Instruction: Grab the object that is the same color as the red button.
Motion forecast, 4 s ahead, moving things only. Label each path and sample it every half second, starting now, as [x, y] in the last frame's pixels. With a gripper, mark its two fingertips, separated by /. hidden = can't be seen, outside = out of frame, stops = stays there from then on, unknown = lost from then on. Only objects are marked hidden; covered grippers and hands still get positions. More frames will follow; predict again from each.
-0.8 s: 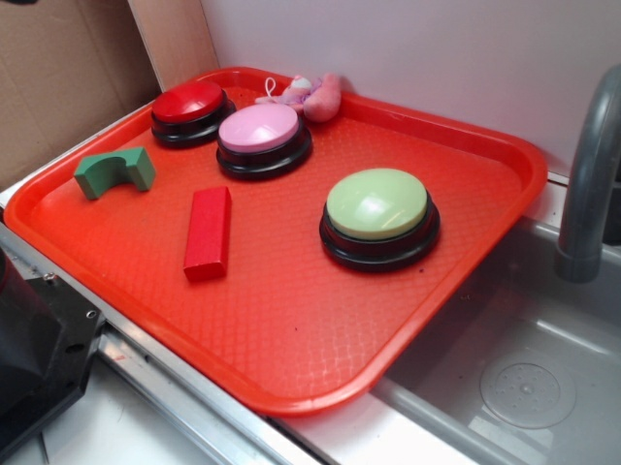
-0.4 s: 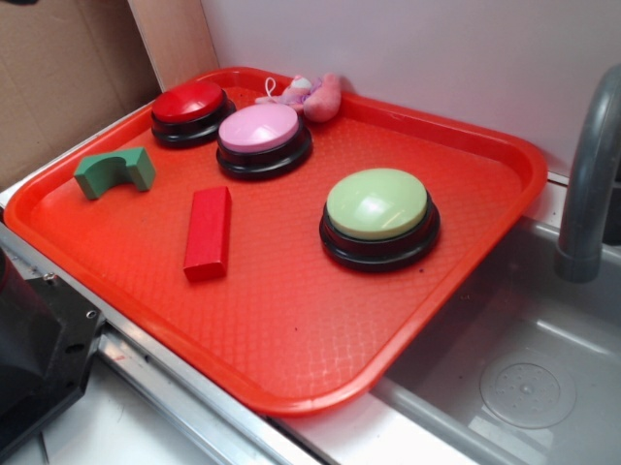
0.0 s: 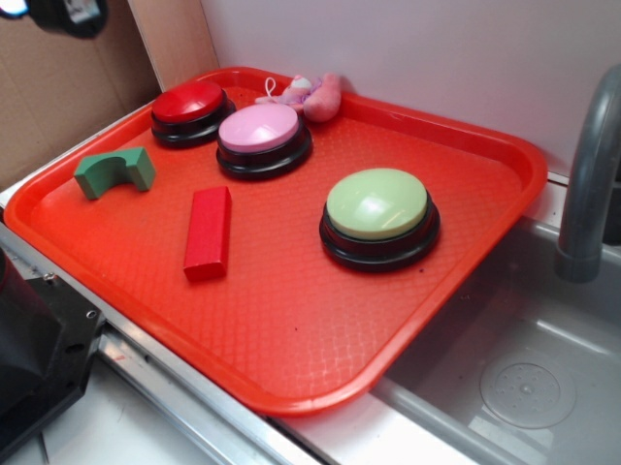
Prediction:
red rectangular block: [208, 233] [208, 233] [208, 233] [208, 233] [208, 233] [206, 233] [207, 218] [213, 173] [221, 134]
robot's right gripper: [23, 24]/[81, 37] [95, 134]/[180, 140] [119, 211]/[204, 199] [157, 238]/[236, 222] [170, 252]/[245, 232] [178, 256]/[251, 238] [186, 249]/[239, 241] [202, 178]/[257, 185] [222, 130]/[273, 146]

